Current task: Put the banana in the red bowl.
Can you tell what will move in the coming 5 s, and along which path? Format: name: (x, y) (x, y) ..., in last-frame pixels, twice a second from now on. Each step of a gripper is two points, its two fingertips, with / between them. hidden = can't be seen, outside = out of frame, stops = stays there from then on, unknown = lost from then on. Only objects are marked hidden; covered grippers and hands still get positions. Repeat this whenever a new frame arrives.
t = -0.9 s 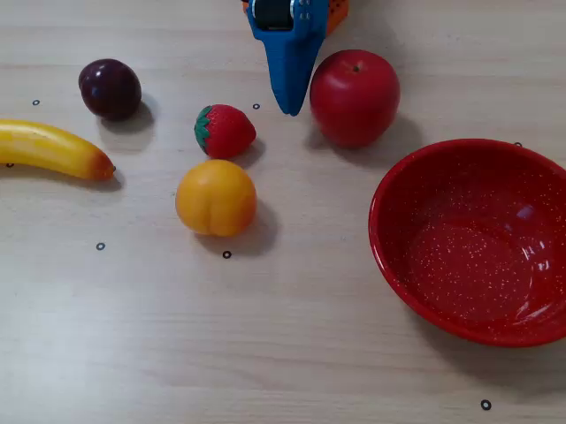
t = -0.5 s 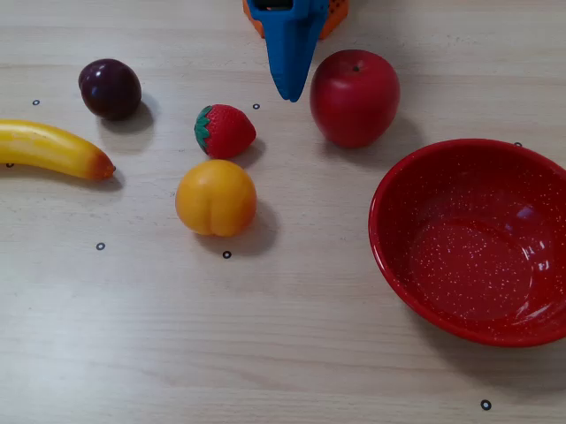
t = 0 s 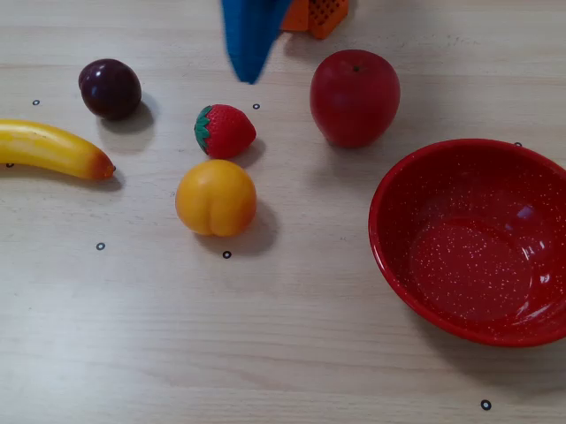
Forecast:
yellow banana: (16, 144) (16, 144) (16, 144) (16, 144) (16, 144) (16, 138) (19, 139) (0, 94) (84, 29) (470, 35) (469, 144)
blue gripper: (249, 82)/(251, 82) (89, 78)/(110, 79) (19, 90)/(23, 70) (4, 114)/(21, 73) (14, 157)/(35, 107) (20, 171)/(33, 124) (26, 174)/(41, 128) (0, 121)/(5, 90) (91, 67)/(103, 49) (486, 80)/(471, 49) (491, 185)/(459, 139)

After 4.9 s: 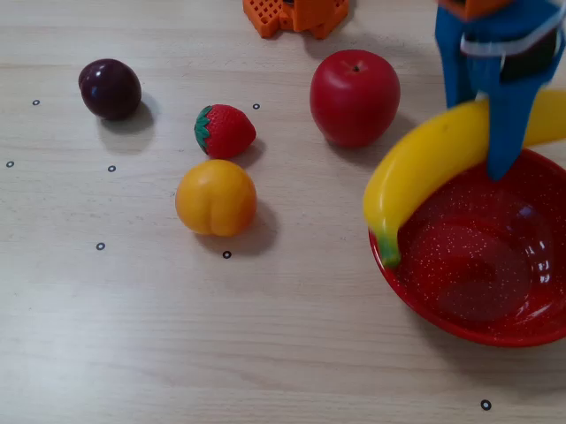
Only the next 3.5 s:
yellow banana: (471, 137) (460, 174) (480, 207) (492, 227) stops
blue gripper: (495, 178)/(463, 132) (474, 213)/(446, 164) (504, 192)/(467, 154) (458, 126)/(432, 101) (337, 43)/(335, 34) (297, 49)/(297, 47) (297, 73)/(297, 71) (296, 97)/(296, 95)

